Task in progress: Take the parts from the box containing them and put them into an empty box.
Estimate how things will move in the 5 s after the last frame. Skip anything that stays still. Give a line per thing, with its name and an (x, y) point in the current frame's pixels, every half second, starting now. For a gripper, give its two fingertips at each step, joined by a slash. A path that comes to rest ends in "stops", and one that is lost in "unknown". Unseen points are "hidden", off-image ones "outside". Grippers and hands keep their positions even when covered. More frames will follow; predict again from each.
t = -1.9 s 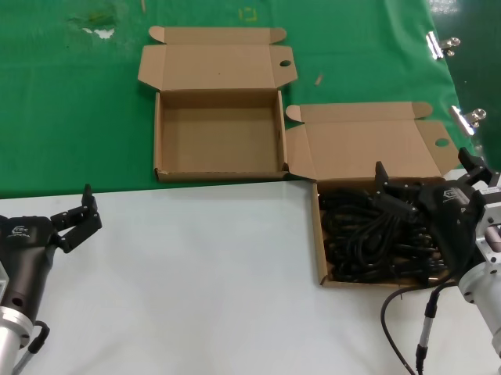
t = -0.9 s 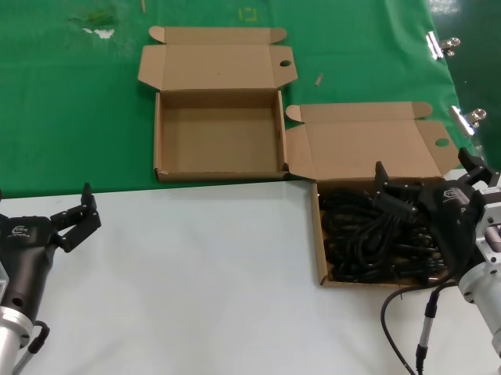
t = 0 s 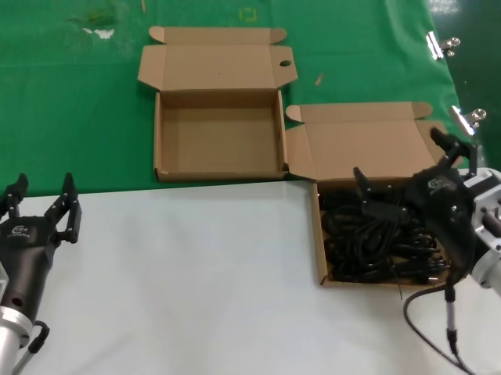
coiled black power cord: (384, 227) (384, 227) (384, 227) (384, 227) (384, 227) (384, 227) (384, 227) (384, 227) (382, 224) (383, 210) (376, 187)
robot's left gripper: (21, 177)/(69, 177) (35, 174)/(57, 174) (43, 174)/(49, 174) stops
robot's right gripper: (358, 170)/(432, 132) (348, 186)/(397, 114) (366, 226)/(372, 139) (409, 219)/(381, 150) (421, 226)/(384, 171) (418, 227)/(381, 178) (411, 232)/(377, 187) (406, 233)/(377, 195) (389, 234)/(375, 216) (387, 227)/(381, 219) (385, 194)/(382, 188)

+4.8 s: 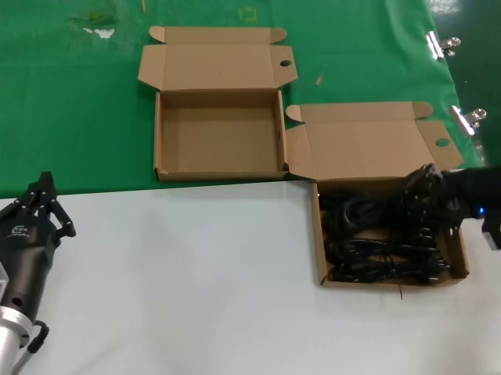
coiled black power cord: (383, 201) (365, 166) (322, 146) (273, 133) (236, 126) (221, 127) (217, 128) stops
robot's right gripper: (388, 210)/(384, 205) (374, 169)/(372, 162) (331, 151)/(329, 144) (272, 136)/(270, 129) (235, 128)/(233, 122) (219, 133)/(217, 127) (217, 134)/(215, 128) (221, 138)/(217, 127) (224, 141)/(216, 115) (237, 128)/(233, 73) (281, 106)/(299, 30)

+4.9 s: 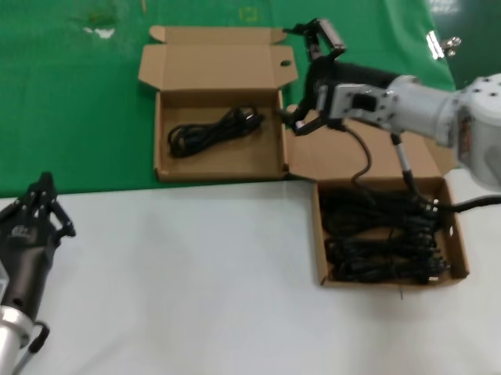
robot's left gripper: (43, 174)/(49, 174) (43, 174)/(49, 174) (43, 174)/(49, 174) (42, 174)/(50, 174) (36, 174)/(55, 174) (17, 178)/(71, 178) (4, 182)/(81, 182) outside/(86, 186) stops
robot's right gripper: (274, 109)/(285, 36) (324, 103)/(370, 25) (380, 138)/(442, 72) (384, 143)/(448, 80) (376, 145)/(447, 90) (372, 148)/(447, 103) (372, 152)/(451, 118) (375, 158)/(456, 136) (380, 164)/(460, 151) stops

